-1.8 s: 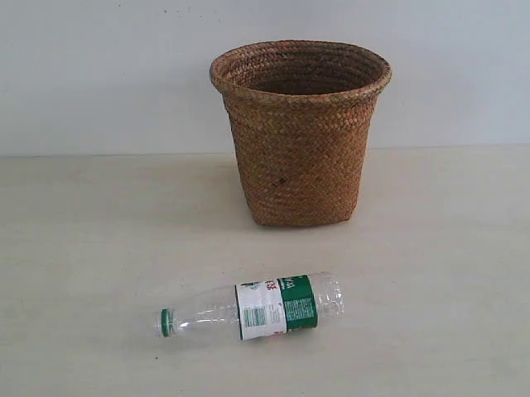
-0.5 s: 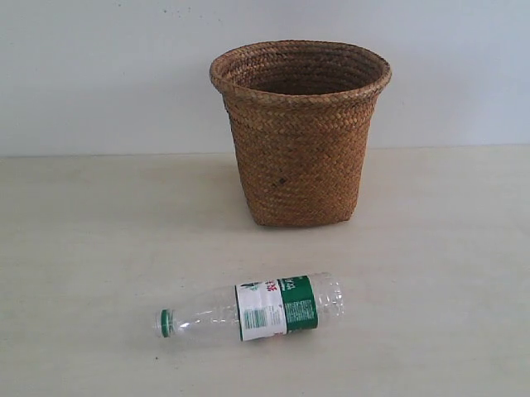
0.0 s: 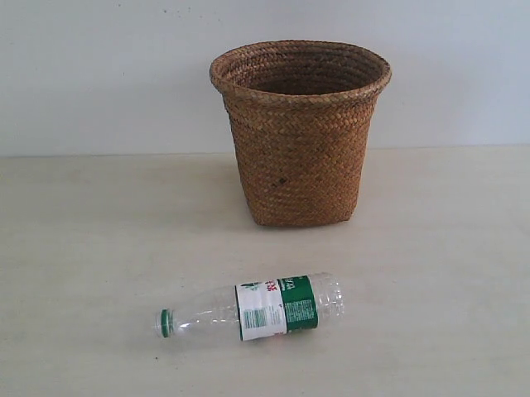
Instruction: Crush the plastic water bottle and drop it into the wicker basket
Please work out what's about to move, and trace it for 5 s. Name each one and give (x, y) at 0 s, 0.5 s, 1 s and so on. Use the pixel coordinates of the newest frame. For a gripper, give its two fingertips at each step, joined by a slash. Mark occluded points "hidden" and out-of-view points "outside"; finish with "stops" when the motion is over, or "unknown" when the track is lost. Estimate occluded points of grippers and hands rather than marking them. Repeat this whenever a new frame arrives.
robot's left gripper: outside outside outside (70, 196)/(76, 225) (143, 251)/(142, 291) (161, 286)/(161, 335) (172, 305)/(172, 351) (173, 312)/(172, 340) (173, 312)/(174, 340) (171, 312)/(169, 341) (170, 313)/(167, 342)

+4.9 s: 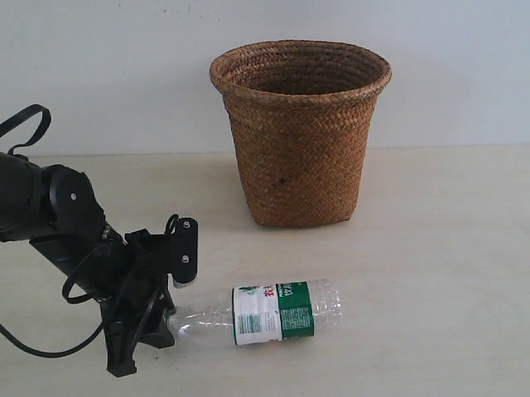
clear plastic water bottle: (253, 314) (253, 314) (253, 314) (253, 313) (253, 309) (253, 304) (253, 309) (251, 311) stops
robot's right gripper: outside outside (404, 169)/(405, 169) (325, 254)/(325, 254) (312, 281)/(312, 281) (311, 334)/(311, 334) (300, 281)/(300, 281) (290, 284)/(290, 284) (285, 300)/(286, 300) (286, 315)/(286, 315) (286, 323)/(286, 323)

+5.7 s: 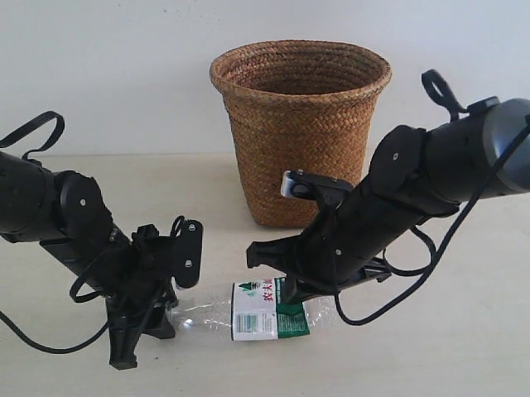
clear plastic water bottle: (251, 311) (251, 311) (251, 311) (251, 312) (250, 312) (248, 312) (248, 312) (250, 309) (249, 305) (280, 284) (331, 395)
robot's left gripper: (171, 307)/(167, 336) (171, 307)/(167, 336) (171, 307)/(167, 336) (171, 307)/(167, 336) (171, 307)/(167, 336) (171, 307)/(167, 336) (171, 306)/(167, 335) (171, 305)/(168, 334) (171, 305)/(169, 333) (179, 278)/(174, 312) outside
robot's right gripper: (286, 294)/(286, 294) (266, 268)/(266, 268) (259, 286)/(259, 286) (246, 293)/(246, 293) (241, 303)/(242, 303) (241, 308)/(241, 308) (241, 310)/(241, 310) (265, 296)/(265, 296) (376, 185)/(441, 179) outside outside

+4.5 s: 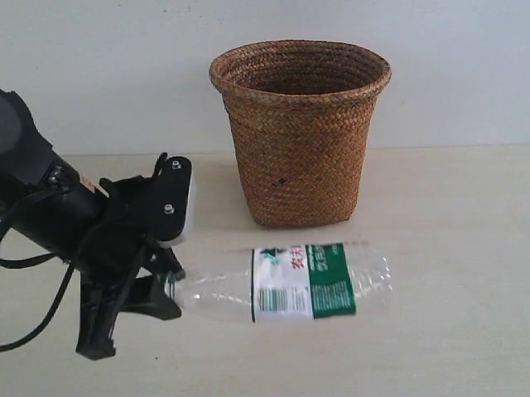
clear plastic water bottle: (280, 284) (331, 395) (345, 395) (347, 374) (344, 308) (334, 278) (332, 262) (340, 262) (339, 254) (343, 251) hidden
robot's left gripper: (179, 278)/(174, 312) outside (223, 389)/outside (232, 366)/outside (234, 264)/(226, 301) (221, 281)/(214, 316) (233, 218)/(227, 251) (238, 283)/(232, 316) (238, 172)/(234, 205) (225, 251)/(220, 286) outside

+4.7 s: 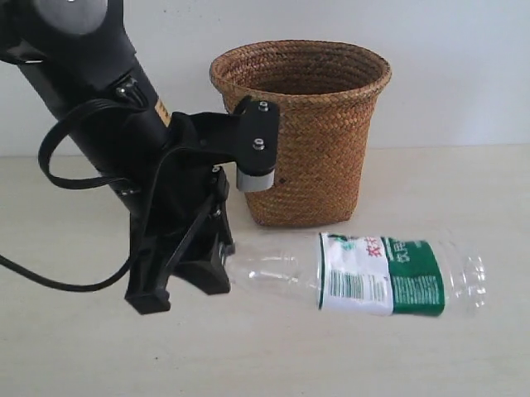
robot's left gripper: (226, 249)/(221, 285) outside outside (205, 9)/(225, 84) (213, 286)/(215, 394) (236, 368)/outside outside (24, 261)/(23, 270) outside outside outside
robot's right gripper: outside outside outside outside outside outside outside (525, 203)/(527, 203) outside outside outside

